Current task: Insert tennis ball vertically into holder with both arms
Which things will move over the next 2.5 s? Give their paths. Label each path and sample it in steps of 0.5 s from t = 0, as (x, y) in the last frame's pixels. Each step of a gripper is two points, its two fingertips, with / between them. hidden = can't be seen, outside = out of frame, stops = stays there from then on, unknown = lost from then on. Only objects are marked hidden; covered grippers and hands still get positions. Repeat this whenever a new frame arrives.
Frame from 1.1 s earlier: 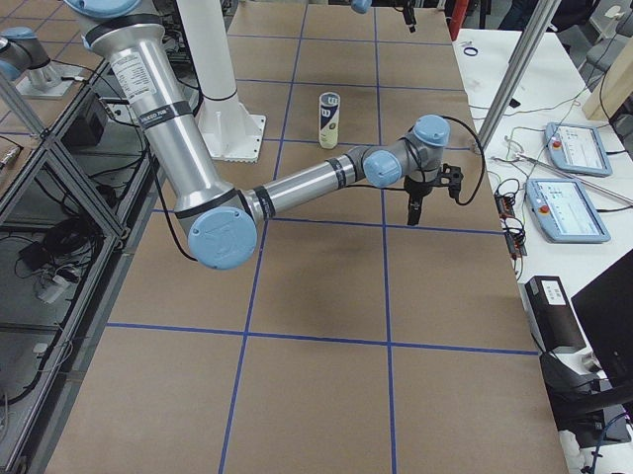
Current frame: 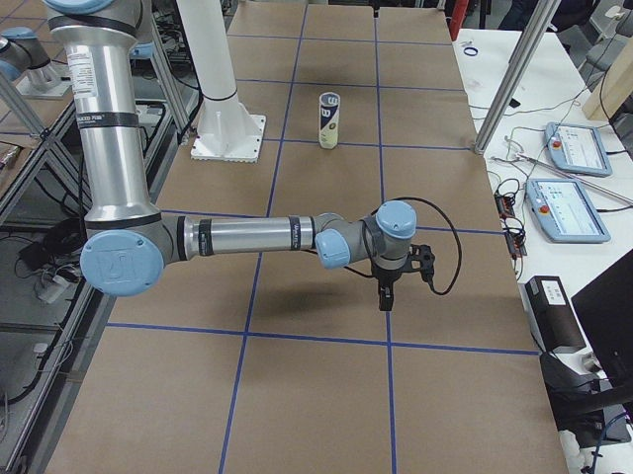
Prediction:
robot's left gripper: (375, 9)/(376, 18) (361, 9)/(364, 18) stops
robot's right gripper: (381, 277)/(383, 307) (375, 286)/(376, 317) stops

